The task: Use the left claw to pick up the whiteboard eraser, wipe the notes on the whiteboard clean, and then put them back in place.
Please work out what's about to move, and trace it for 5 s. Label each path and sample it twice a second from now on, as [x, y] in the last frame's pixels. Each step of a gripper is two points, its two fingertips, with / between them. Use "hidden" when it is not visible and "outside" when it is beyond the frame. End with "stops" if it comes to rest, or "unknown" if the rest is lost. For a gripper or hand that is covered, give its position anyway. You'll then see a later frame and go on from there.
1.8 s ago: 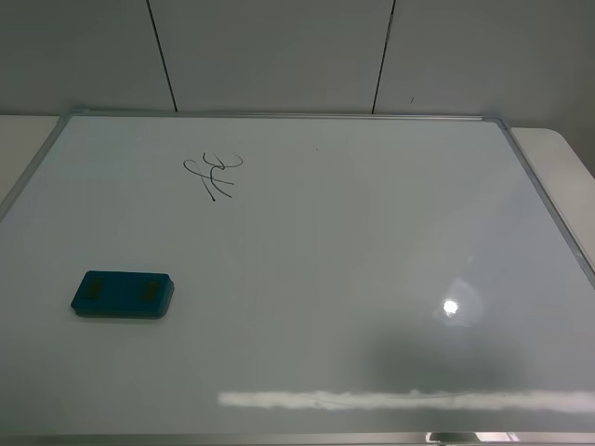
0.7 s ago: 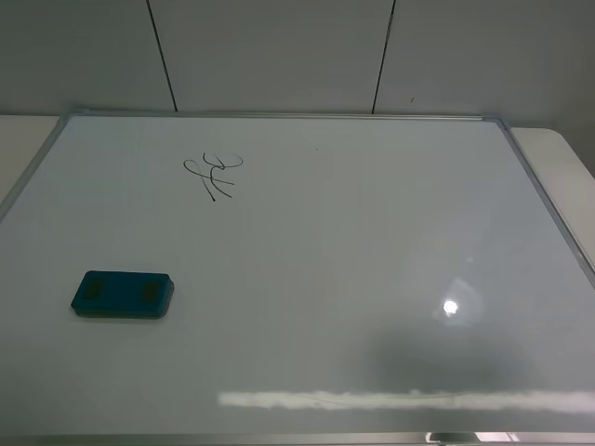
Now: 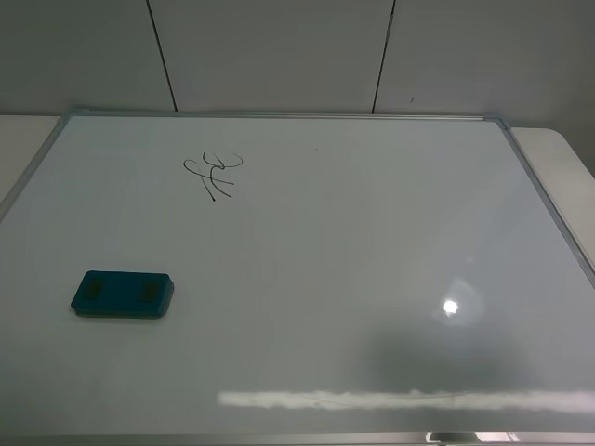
teal whiteboard eraser: [123, 295] [123, 295] [123, 295] [123, 295] [123, 295] [122, 295] [121, 300] [123, 292] [137, 232] [164, 158] [207, 167]
black robot gripper: outside [29, 194]/[10, 302] [81, 224]/[43, 316] [100, 229]/[67, 326] [120, 235]/[91, 335] [134, 243]/[111, 341] [128, 265]/[114, 330] [125, 267]/[119, 313] [130, 212]/[137, 253] [150, 146]/[175, 173] [193, 160]/[220, 177]

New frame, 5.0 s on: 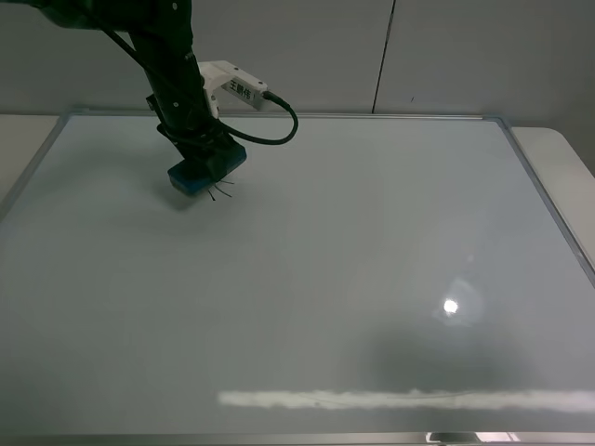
teal whiteboard eraser: [207, 167] [226, 181] [237, 188] [215, 170] [223, 172] [231, 175] [233, 177] [211, 173] [188, 168] [213, 177] [235, 184]
black robot gripper: [193, 160]/[220, 177] [212, 173]/[240, 190] [222, 181]/[252, 196] [200, 164]/[229, 178] [208, 166]/[237, 181] [216, 169]/[244, 184] [219, 170]/[246, 186] [196, 166]/[224, 181] [174, 162]/[202, 177] [199, 170]/[227, 186] [220, 177]/[251, 193]

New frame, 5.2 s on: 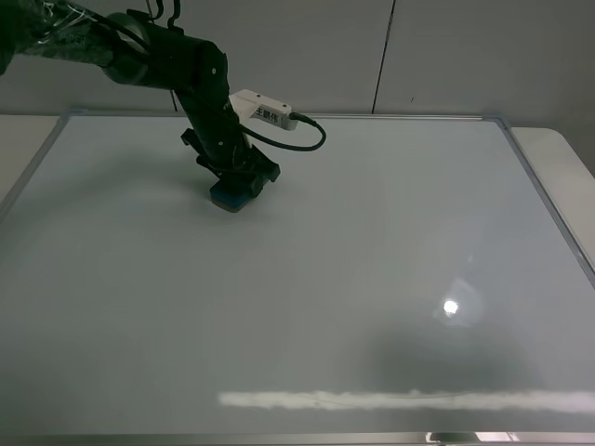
teal whiteboard eraser: [240, 186] [216, 181] [183, 179] [133, 185] [86, 206] [61, 241] [60, 250] [62, 249] [62, 254] stops
black robot gripper: [225, 179]/[257, 195] [201, 175]/[231, 190] [167, 172]/[199, 189] [116, 180]/[149, 198] [68, 201]/[108, 217] [43, 237]/[86, 249] [42, 246]/[86, 257] [39, 242]/[92, 255] [18, 228]/[100, 243] [0, 186]/[78, 196] outside

